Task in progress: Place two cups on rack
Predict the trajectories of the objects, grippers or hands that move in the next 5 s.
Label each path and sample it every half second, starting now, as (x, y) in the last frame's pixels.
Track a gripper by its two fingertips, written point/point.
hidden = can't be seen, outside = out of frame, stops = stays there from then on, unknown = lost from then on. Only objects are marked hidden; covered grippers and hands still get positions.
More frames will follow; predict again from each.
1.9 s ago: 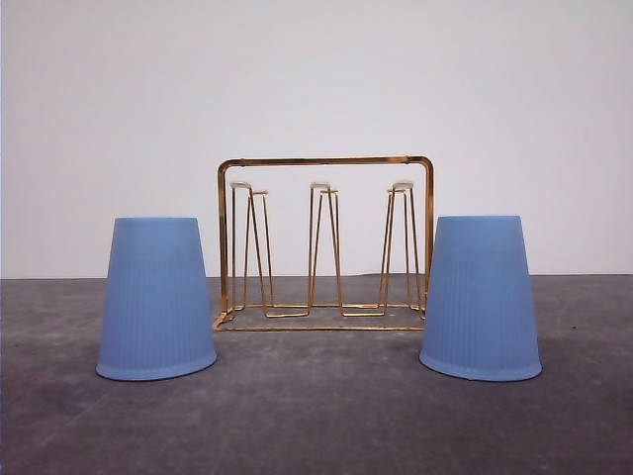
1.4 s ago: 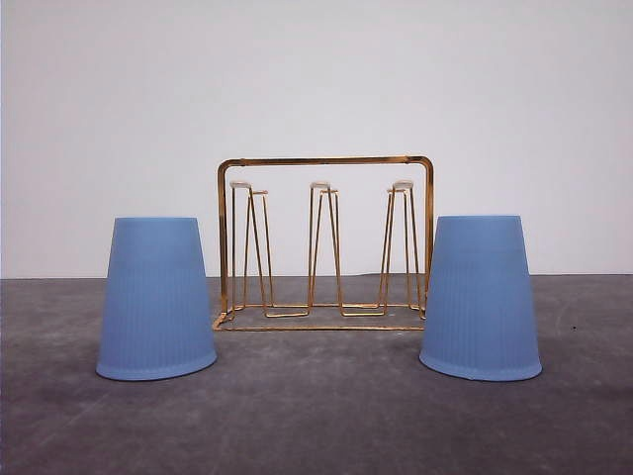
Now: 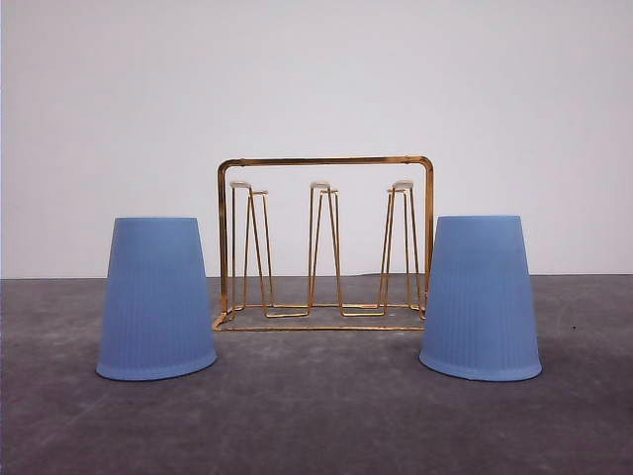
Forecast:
blue ribbed cup: (156, 299) (156, 299) (156, 299) (156, 297) (158, 262) (197, 104) (224, 157) (236, 224) (239, 234) stops
robot's left gripper: outside (25, 74)/(58, 43) (159, 191)/(210, 173) (166, 293)/(214, 285) (176, 256)/(203, 249) (205, 85)/(231, 74) (229, 147)/(254, 140) (227, 230)/(276, 221) (173, 157)/(206, 142) (77, 211)/(117, 191) (25, 230)/(70, 207)
robot's right gripper: outside outside outside outside outside outside outside outside (617, 25)/outside (528, 138)/(567, 158) (431, 259)/(472, 271)

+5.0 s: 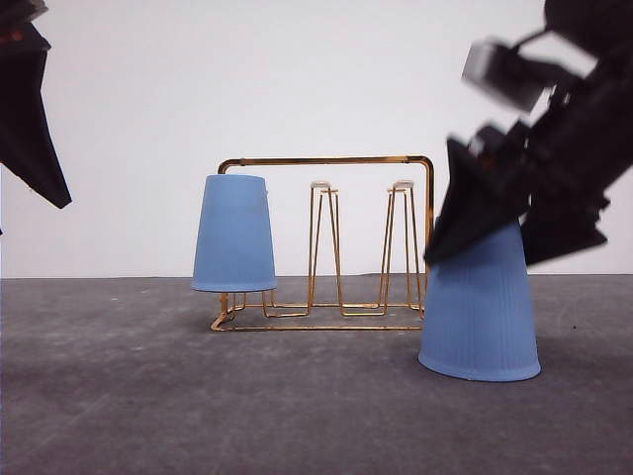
blue ribbed cup: (479, 299) (493, 234) (434, 105) (416, 201) (410, 232) stops
robot's left gripper: (25, 230)/(70, 207) (25, 231)/(70, 207) (27, 229)/(72, 205) (27, 229)/(72, 205) (27, 229)/(72, 206) (27, 229)/(72, 206) (29, 228)/(73, 205) (81, 193)/(81, 193) (95, 176)/(95, 176) outside outside
robot's right gripper: (431, 259)/(472, 271) (451, 231)/(479, 243) (403, 74)/(428, 84) (381, 194)/(409, 200) (376, 220)/(425, 230) (436, 154)/(485, 173) (474, 176)/(523, 201) (503, 212)/(506, 213) (493, 194)/(496, 195) (488, 181)/(490, 183) (487, 180)/(490, 182)

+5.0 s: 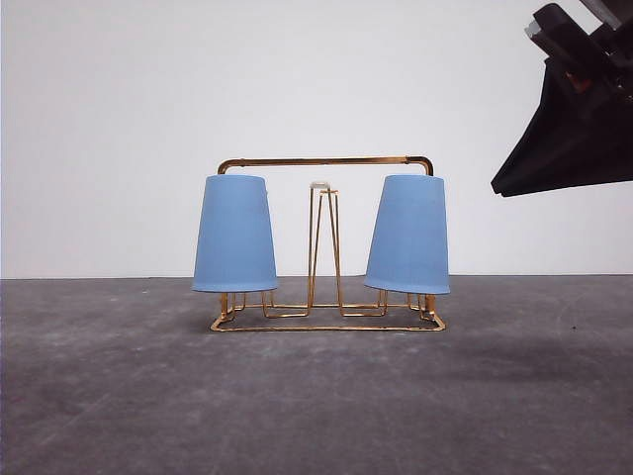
robot's right gripper: (487, 180)/(490, 182) (486, 178)/(489, 180) (534, 175)/(537, 177) outside outside stops

